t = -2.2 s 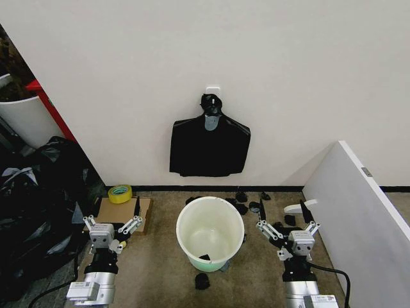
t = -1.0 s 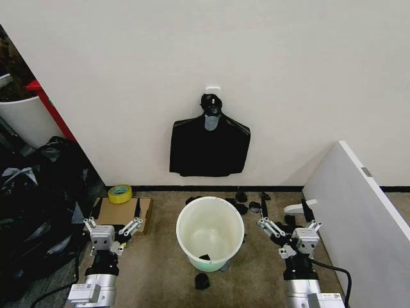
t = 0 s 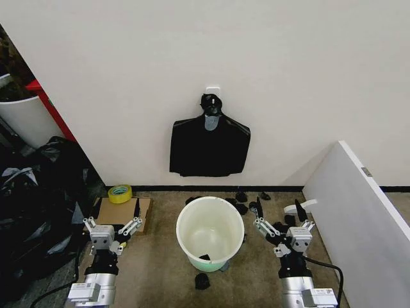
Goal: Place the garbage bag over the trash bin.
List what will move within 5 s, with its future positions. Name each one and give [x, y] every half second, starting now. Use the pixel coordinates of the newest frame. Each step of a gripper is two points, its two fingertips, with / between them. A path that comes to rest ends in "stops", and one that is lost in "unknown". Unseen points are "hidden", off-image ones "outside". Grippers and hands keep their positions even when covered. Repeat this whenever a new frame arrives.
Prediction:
black garbage bag: [210, 142] [210, 142] [210, 142] [210, 142] [210, 142] [210, 142] [210, 142] [211, 142] [213, 143] [215, 144] [218, 147]
robot's right gripper: [294, 200]/[261, 199] [290, 198]/[258, 198] [280, 187]/[252, 186] [254, 169]/[231, 170] [231, 147]/[210, 148] [224, 134]/[204, 133] [219, 123]/[204, 122] [214, 121]/[211, 121] [217, 134]/[216, 134] [223, 157]/[223, 157] [222, 190]/[222, 190]

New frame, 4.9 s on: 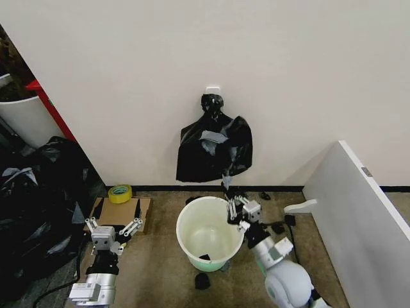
black garbage bag: [217, 146] [220, 154] [217, 160] [217, 161] [215, 153] stops
robot's left gripper: [104, 200]/[138, 201] [105, 199]/[138, 200] [105, 199]/[139, 200] [106, 198]/[140, 200] [107, 198]/[140, 199] [107, 200]/[140, 202] [105, 202]/[138, 203] [106, 202]/[139, 202] [108, 200]/[141, 202] [130, 178]/[160, 184] [152, 159]/[178, 166]
robot's right gripper: [223, 181]/[223, 181] [215, 211]/[215, 211] [211, 234]/[211, 235] [214, 227]/[214, 227] [234, 218]/[219, 226] [254, 174]/[228, 185] [240, 153]/[219, 164] [238, 158]/[230, 162] [235, 167]/[235, 167] [236, 162]/[236, 162] [231, 162]/[230, 162]

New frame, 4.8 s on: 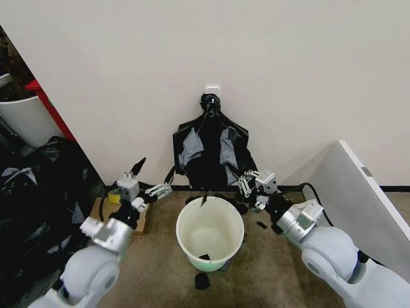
robot's left gripper: [144, 161]/[172, 169] [165, 152]/[188, 159] [176, 155]/[195, 159] [184, 162]/[191, 164] [186, 165]/[186, 165] [167, 164]/[167, 164] [167, 164]/[175, 166] [174, 168]/[194, 170] [179, 170]/[193, 168] [187, 173]/[190, 172] [176, 173]/[176, 173]
robot's right gripper: [229, 164]/[229, 164] [231, 161]/[231, 161] [233, 158]/[232, 158] [235, 152]/[235, 152] [235, 153]/[235, 153] [236, 155]/[236, 155] [235, 156]/[235, 156] [235, 153]/[235, 154] [236, 153]/[236, 153] [236, 153]/[236, 153] [237, 157]/[237, 157]

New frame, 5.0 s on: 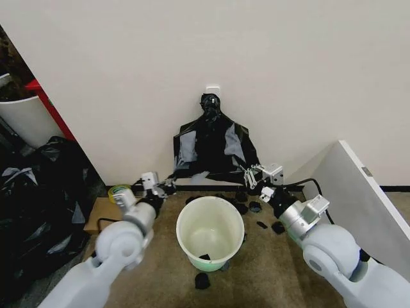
black garbage bag: [215, 149] [207, 157] [206, 165] [206, 173] [209, 180] [215, 188] [220, 196] [221, 206] [219, 208] [215, 199] [211, 189]
robot's left gripper: [176, 173]/[176, 173] [164, 184]/[164, 184] [159, 195]/[159, 195] [157, 205]/[158, 205] [158, 212]/[158, 212] [166, 228]/[166, 228] [172, 230]/[172, 230] [173, 253]/[173, 253] [178, 268]/[178, 268] [167, 190]/[167, 190] [170, 187]/[170, 187]
robot's right gripper: [237, 157]/[237, 157] [235, 162]/[235, 162] [237, 175]/[237, 175] [239, 185]/[239, 185] [238, 199]/[238, 199] [245, 209]/[245, 209] [276, 188]/[275, 188] [275, 191]/[275, 191] [272, 190]/[271, 190] [258, 163]/[258, 163] [248, 182]/[248, 182]

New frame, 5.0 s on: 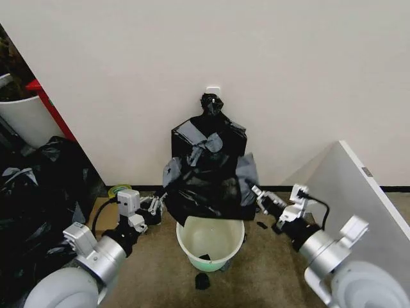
black garbage bag: [211, 189] [214, 206] [220, 209] [217, 217] [210, 225] [208, 235] [207, 240] [206, 240] [209, 237] stops
robot's left gripper: [170, 187]/[170, 187] [183, 192]/[184, 192] [184, 214]/[184, 214] [184, 230]/[184, 230] [168, 233]/[168, 233] [163, 252]/[163, 252] [163, 247]/[163, 247] [156, 248]/[164, 247] [144, 249]/[166, 247] [138, 235]/[162, 232] [135, 214]/[164, 214]
robot's right gripper: [248, 182]/[248, 182] [247, 198]/[247, 198] [250, 208]/[250, 208] [241, 230]/[241, 230] [244, 240]/[244, 239] [245, 260]/[245, 259] [244, 259]/[244, 259] [252, 259]/[241, 258] [261, 253]/[237, 254] [262, 243]/[237, 253] [274, 195]/[253, 204]

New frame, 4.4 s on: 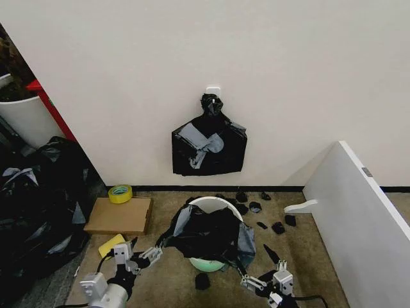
black garbage bag: [209, 237] [209, 237] [209, 237] [209, 237] [209, 237] [210, 237] [210, 234] [209, 228] [206, 229] [203, 236] [208, 235]
robot's left gripper: [138, 239]/[162, 236] [138, 216]/[165, 215] [128, 227]/[159, 228] [127, 232]/[159, 234] [127, 232]/[159, 233] [127, 232]/[159, 233] [128, 230]/[159, 231] [131, 223]/[161, 224] [129, 225]/[160, 225] stops
robot's right gripper: [261, 245]/[237, 256] [277, 202]/[254, 211] [257, 177]/[242, 186] [235, 187]/[223, 199] [223, 199]/[215, 210] [217, 205]/[215, 208] [226, 201]/[226, 202] [244, 207]/[244, 207] [241, 216]/[241, 216] [238, 221]/[238, 221] [249, 225]/[238, 223]

